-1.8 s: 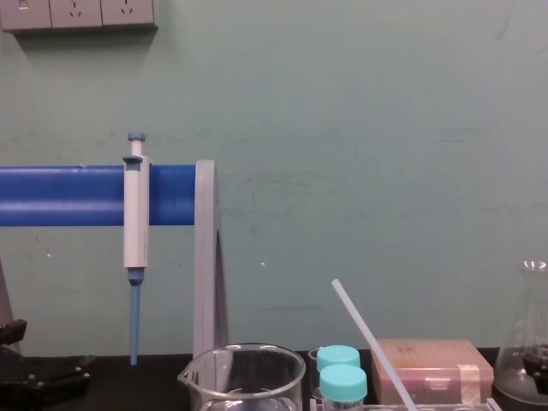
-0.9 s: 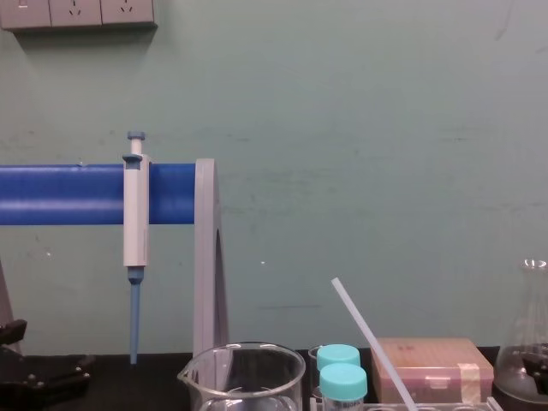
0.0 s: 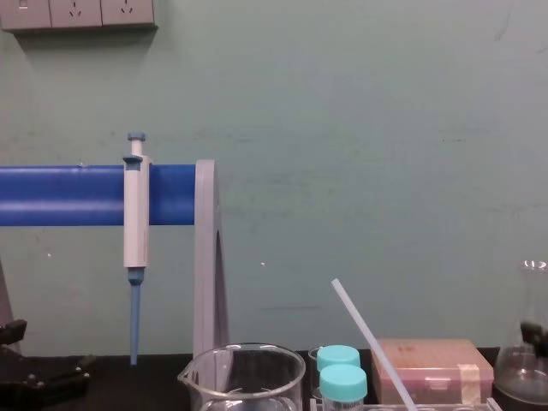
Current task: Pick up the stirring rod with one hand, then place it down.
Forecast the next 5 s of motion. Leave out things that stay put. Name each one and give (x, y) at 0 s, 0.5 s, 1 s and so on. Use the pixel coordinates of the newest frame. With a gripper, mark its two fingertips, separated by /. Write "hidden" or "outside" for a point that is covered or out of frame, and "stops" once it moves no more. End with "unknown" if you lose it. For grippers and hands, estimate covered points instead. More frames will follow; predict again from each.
translucent white stirring rod: (397, 382) (397, 382) (397, 382) (397, 382) (397, 382) (397, 382) (397, 382) (399, 375) (404, 350) (415, 295) (442, 226)
right gripper: (524, 331)/(546, 310) (448, 316)/(478, 296) (372, 301)/(409, 281) (341, 313)/(378, 292) (325, 329)/(361, 307) (327, 328)/(358, 309) (336, 322)/(350, 313) (344, 312)/(352, 306) (357, 281)/(364, 277) (382, 219)/(390, 215) (417, 147)/(424, 145)

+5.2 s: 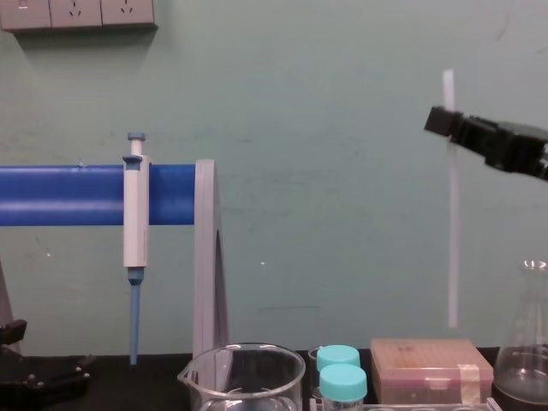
translucent white stirring rod: (453, 199) (460, 196) (466, 193) (472, 191) (473, 192) (473, 195) (473, 199) (456, 227) (433, 280) (422, 305) (419, 333)
right gripper: (431, 119)/(438, 117) (438, 117)/(445, 115) (445, 114)/(452, 112) (451, 112)/(457, 111) (451, 113)/(458, 111) (451, 116)/(457, 114) (449, 119)/(456, 117) (435, 148)/(442, 145) (410, 203)/(418, 199) (398, 228)/(406, 224) (392, 259)/(400, 255)

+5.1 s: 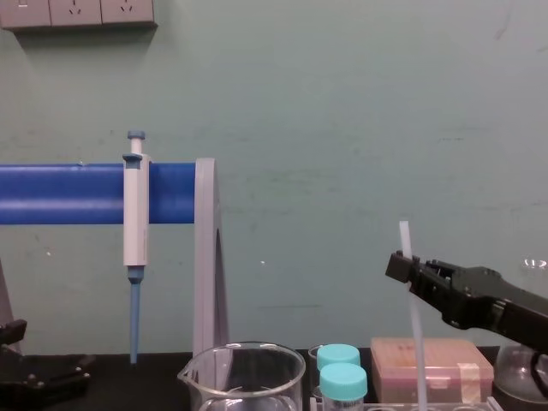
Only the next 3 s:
translucent white stirring rod: (418, 339) (420, 355) (420, 366) (419, 366) (405, 374) (405, 378) (405, 378)
right gripper: (391, 265)/(399, 261) (393, 283)/(401, 277) (395, 293)/(402, 289) (391, 294)/(402, 289) (381, 295)/(405, 284) (385, 288)/(424, 274) (399, 273)/(445, 260)

